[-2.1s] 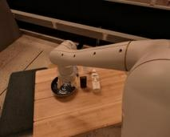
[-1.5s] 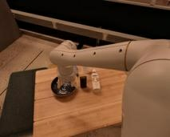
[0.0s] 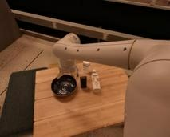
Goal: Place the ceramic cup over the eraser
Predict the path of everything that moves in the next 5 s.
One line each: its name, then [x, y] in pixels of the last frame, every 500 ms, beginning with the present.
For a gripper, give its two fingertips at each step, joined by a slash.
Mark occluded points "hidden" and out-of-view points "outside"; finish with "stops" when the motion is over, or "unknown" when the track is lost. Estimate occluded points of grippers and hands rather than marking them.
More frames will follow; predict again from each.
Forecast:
robot's right gripper: [59, 77]/[75, 75] [61, 70]/[77, 68] [61, 75]/[76, 70] [67, 69]/[80, 66] [77, 63]/[90, 63] [76, 65]/[89, 64] [78, 64]/[90, 62] [79, 62]/[90, 60] [81, 62]/[92, 59] [80, 64]/[90, 61] [84, 64]/[88, 63]

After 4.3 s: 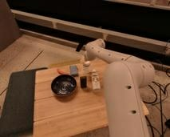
white ceramic cup: [87, 67] [86, 67] [86, 65] [85, 62] [84, 63] [84, 67] [84, 73] [83, 76] [83, 76] [83, 78] [83, 81]
robot's right gripper: [80, 63]/[91, 60] [82, 65]/[88, 63] [86, 62]/[87, 61] [82, 56]/[83, 56] [82, 57]/[83, 57] [83, 63]/[84, 63] [82, 68]/[83, 67] [81, 70]/[82, 70] [82, 70]/[83, 70] [81, 71]/[82, 71] [81, 76]/[82, 75]

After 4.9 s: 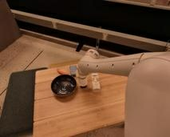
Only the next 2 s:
robot's right gripper: [81, 75]/[82, 75] [83, 76]/[84, 76] [79, 78]/[86, 76] [75, 80]/[89, 75] [75, 80]/[88, 75]

